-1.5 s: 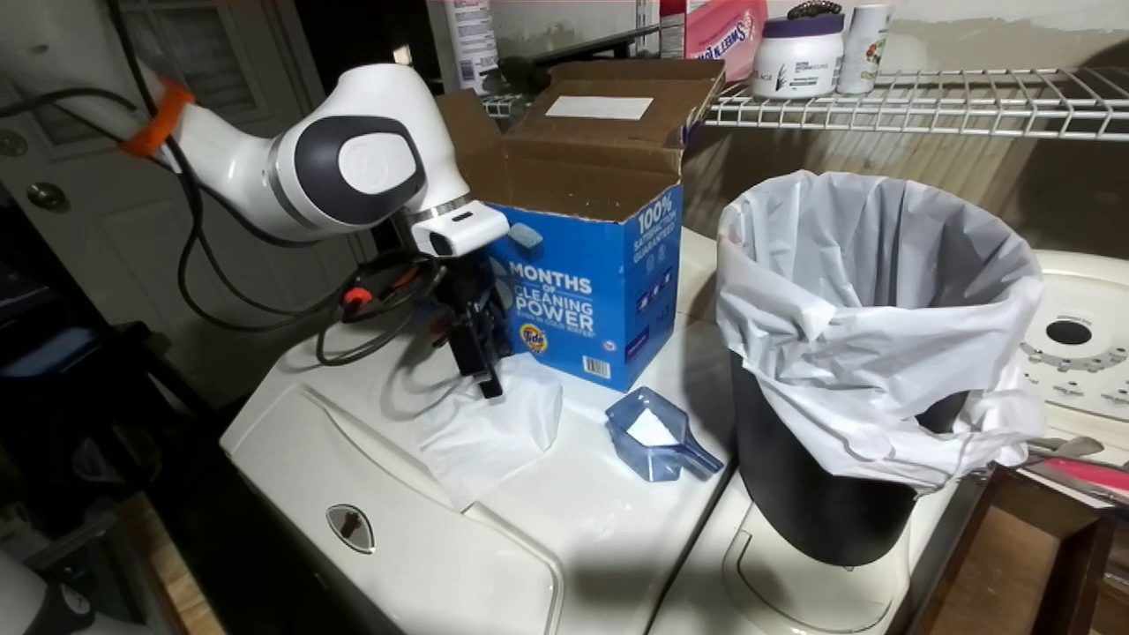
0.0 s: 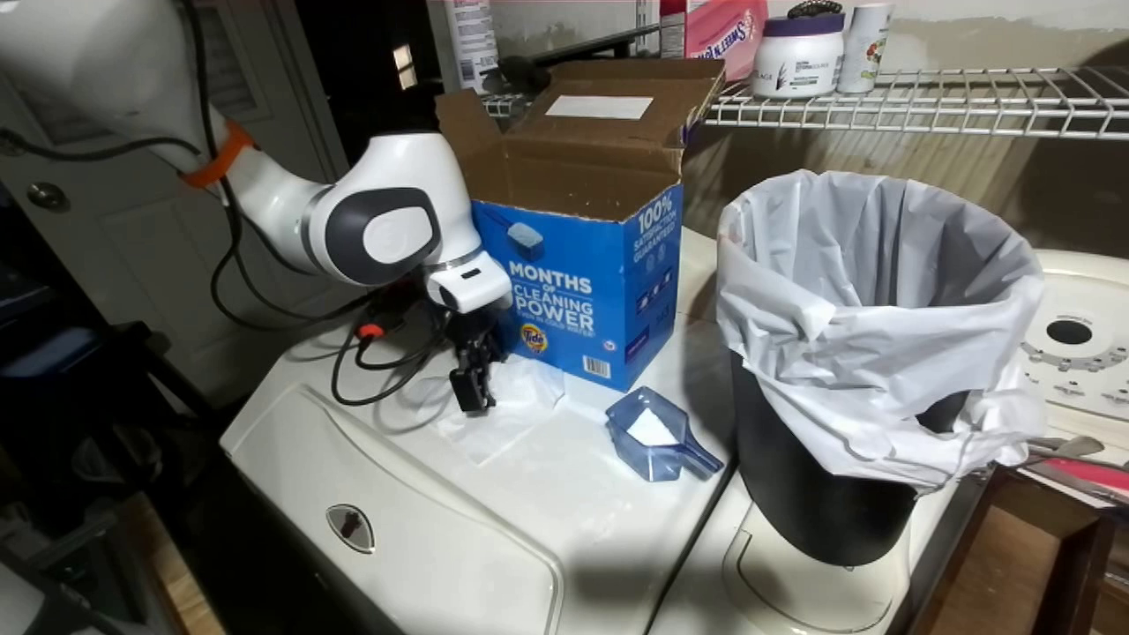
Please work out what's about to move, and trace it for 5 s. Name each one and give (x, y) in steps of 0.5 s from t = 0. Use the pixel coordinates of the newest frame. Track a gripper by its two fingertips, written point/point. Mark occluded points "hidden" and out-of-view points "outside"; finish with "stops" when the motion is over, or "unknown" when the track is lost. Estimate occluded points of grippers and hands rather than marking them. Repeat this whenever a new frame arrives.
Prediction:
white paper towel: (501, 407) (511, 412) (520, 416) (530, 420) (535, 413) (527, 378) (520, 352) (516, 306) (568, 238) (633, 165) (699, 92)
gripper: (490, 414)/(497, 396) (502, 418)/(502, 418) (521, 428)/(521, 428) (541, 434)/(541, 434) (548, 414)/(548, 414) (538, 375)/(538, 375) (531, 352)/(531, 352) (527, 308)/(527, 308) (557, 219)/(557, 219) (613, 112)/(613, 112) (715, 94)/(715, 94)

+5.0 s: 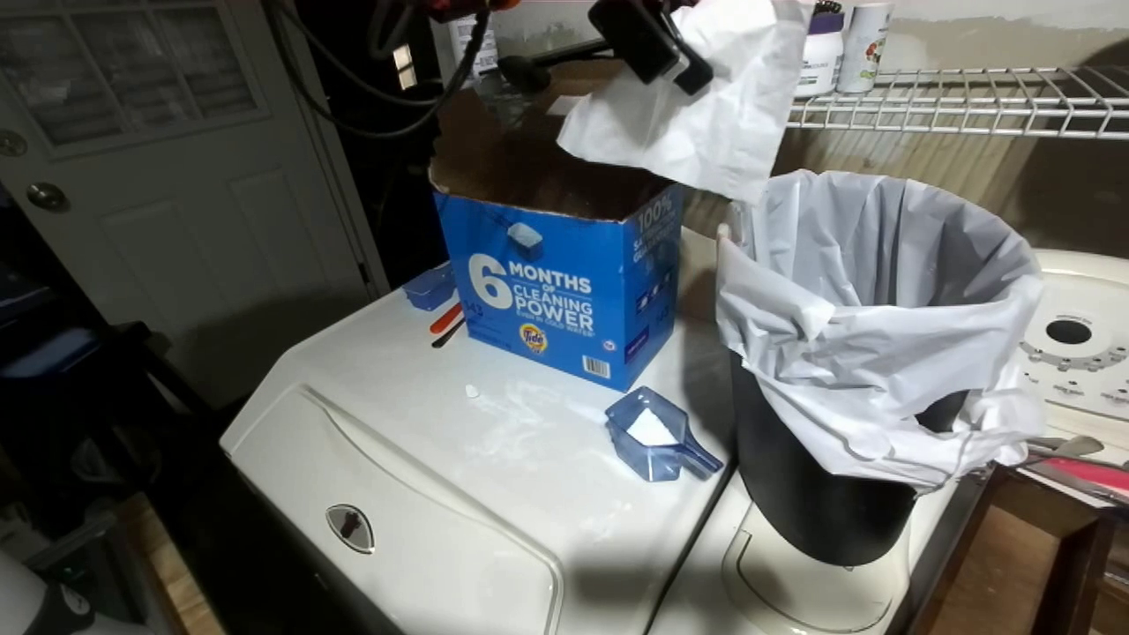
white paper towel: (699, 92) (784, 125) (868, 159) (917, 166) (920, 136) (909, 126) (887, 147) (880, 176) (894, 183) (898, 174) (884, 178)
gripper: (715, 94)/(715, 94) (838, 93)/(838, 93) (904, 146)/(904, 146) (899, 169)/(935, 133) (877, 119)/(942, 52) (881, 102)/(939, 35) (845, 144)/(904, 82) (854, 150)/(917, 86) (884, 120)/(947, 54) (850, 105)/(920, 35) (838, 109)/(913, 41)

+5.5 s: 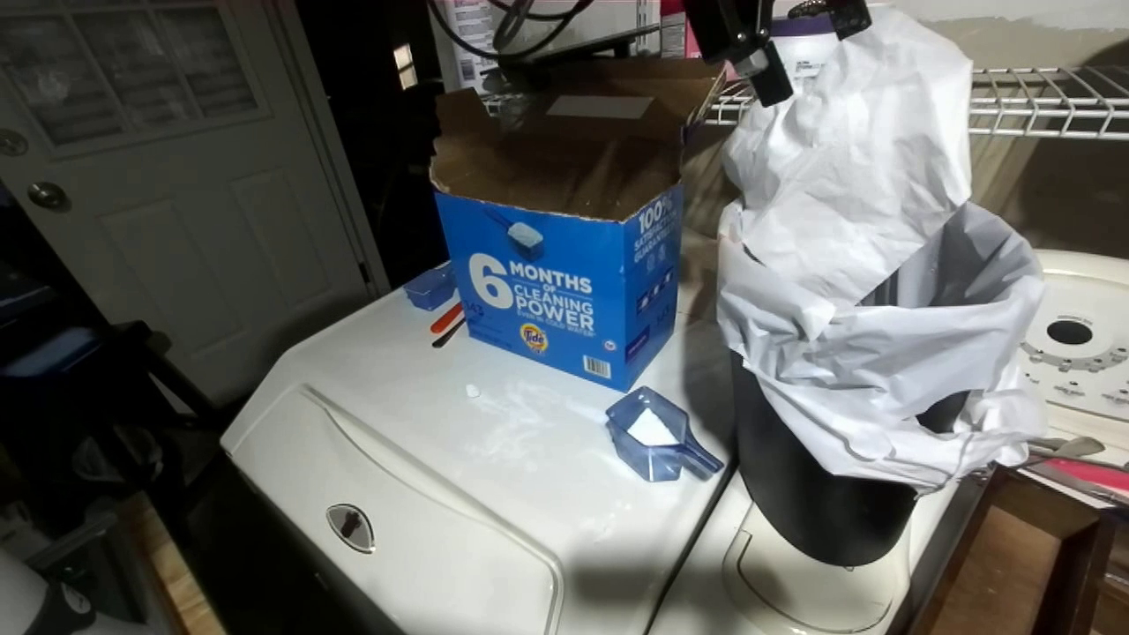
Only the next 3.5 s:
white paper towel: (849, 166) (801, 272) (804, 258) (782, 234) (751, 223) (709, 230) (720, 226) (718, 224)
gripper: (786, 97)/(859, 34) (689, 273)/(762, 240) (706, 280)/(774, 244) (671, 188)/(738, 143) (596, 244)/(671, 218) (723, 271)/(812, 229) (810, 231)/(889, 171) (735, 120)/(789, 72)

